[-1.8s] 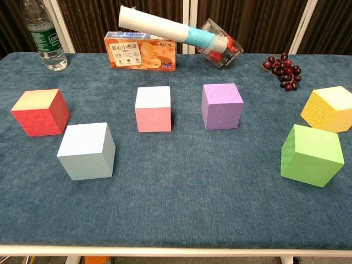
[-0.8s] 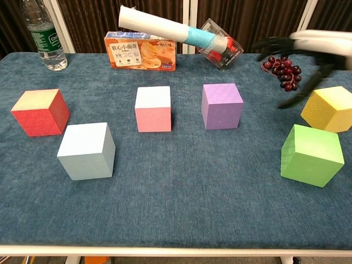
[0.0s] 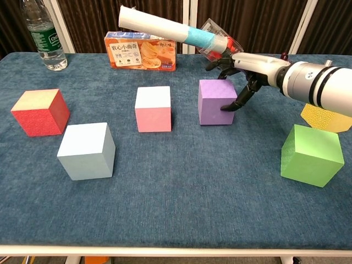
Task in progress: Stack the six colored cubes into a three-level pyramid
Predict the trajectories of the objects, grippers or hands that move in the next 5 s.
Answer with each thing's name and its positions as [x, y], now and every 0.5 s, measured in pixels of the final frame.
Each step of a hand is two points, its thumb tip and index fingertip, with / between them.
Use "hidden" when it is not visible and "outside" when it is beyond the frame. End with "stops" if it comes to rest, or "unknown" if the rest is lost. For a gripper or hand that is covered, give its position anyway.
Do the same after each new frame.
purple cube: [217, 102] [197, 101] [186, 107] [182, 108] [178, 107] stops
pink cube: [153, 109] [153, 109] [152, 109] [147, 109] [144, 108] stops
right robot hand: [222, 109]/[206, 69] [201, 108]/[188, 69] [189, 114]/[178, 75] [185, 115]/[174, 75] [181, 115]/[170, 74] [183, 111]/[171, 69] [197, 107]/[183, 66] [189, 112]/[175, 71] [182, 115]/[168, 74] [191, 101]/[175, 57] [282, 54]/[281, 15]

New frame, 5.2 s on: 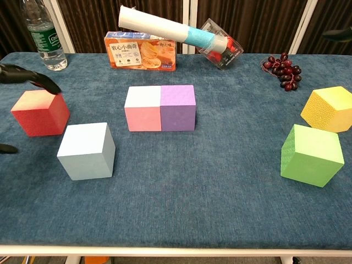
light blue cube: [87, 151] [87, 151] [94, 144] [91, 102] [88, 80] [95, 85] [99, 92] [100, 102] [101, 105] [102, 104] [105, 103]
left robot hand: [17, 150]/[59, 92] [61, 168]/[97, 114] [79, 160]/[105, 117] [76, 117]/[102, 74] [73, 94]/[98, 55] [80, 97]/[105, 60] [85, 104]/[111, 70] [85, 109]/[115, 75] [86, 106]/[119, 72] [90, 107]/[115, 81] [95, 107]/[115, 81]
right robot hand: [323, 35]/[330, 0] [338, 42]/[347, 0] [344, 45]/[351, 0] outside outside outside outside outside outside outside outside

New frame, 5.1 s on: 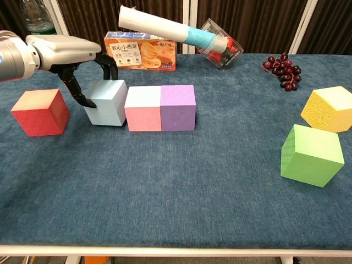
purple cube: [178, 108] [178, 108] [181, 109] [182, 109] [183, 109] [186, 109] stops
pink cube: [144, 108] [144, 108] [148, 108] [149, 108] [149, 108] [152, 108] stops
light blue cube: [106, 102] [107, 106] [114, 106] [114, 105] [118, 106] [120, 106] stops
left robot hand: [96, 107]/[115, 80] [98, 111]/[116, 84] [106, 111]/[123, 84] [106, 110]/[122, 83] [111, 111]/[127, 84] [113, 111]/[129, 84] [114, 112]/[129, 84] [113, 114]/[131, 84] stops

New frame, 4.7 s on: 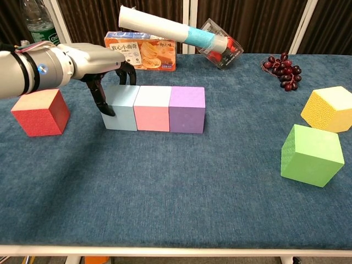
red cube: [42, 112] [42, 112] [42, 112] [42, 112] [42, 112] [42, 112] [42, 112] [42, 112] [40, 113] [66, 83] [108, 66]
left robot hand: [114, 115]/[133, 85] [115, 114]/[134, 85] [115, 114]/[134, 85] [116, 116]/[139, 82] [113, 113]/[140, 74] [61, 96]/[89, 50] [39, 109]/[64, 61] [41, 122]/[66, 77] [44, 122]/[62, 88] [68, 91]/[87, 59] [111, 74]/[133, 43]

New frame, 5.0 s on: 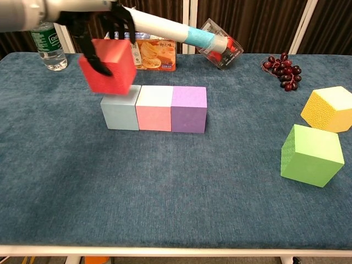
red cube: [108, 66] [122, 71] [131, 76] [134, 80] [134, 80] [136, 78] stops
left robot hand: [111, 74]/[133, 43] [127, 79]/[148, 48] [137, 84]/[159, 52] [136, 85]/[163, 47] [133, 89]/[163, 51] [138, 86]/[165, 48] [139, 85]/[165, 48] [140, 87]/[165, 49] [138, 90]/[165, 50] [131, 77]/[161, 27] outside

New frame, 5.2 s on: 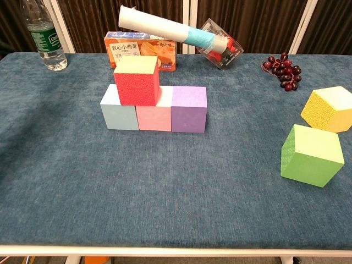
yellow cube: [331, 109] [331, 109] [329, 108] [326, 103] [317, 85] [269, 67] [217, 67] [197, 71] [191, 79] stops
left robot hand: outside [9, 64]/[23, 5] [5, 61]/[13, 5] [1, 60]/[8, 2] outside outside outside outside outside outside outside
right robot hand: outside [350, 120]/[326, 72] [341, 118]/[316, 73] [338, 115]/[316, 81] [329, 97]/[308, 59] [281, 79]/[265, 41] [227, 78]/[215, 41] [206, 82]/[195, 46] [207, 88]/[187, 35] [210, 93]/[176, 43] [208, 95]/[174, 55]

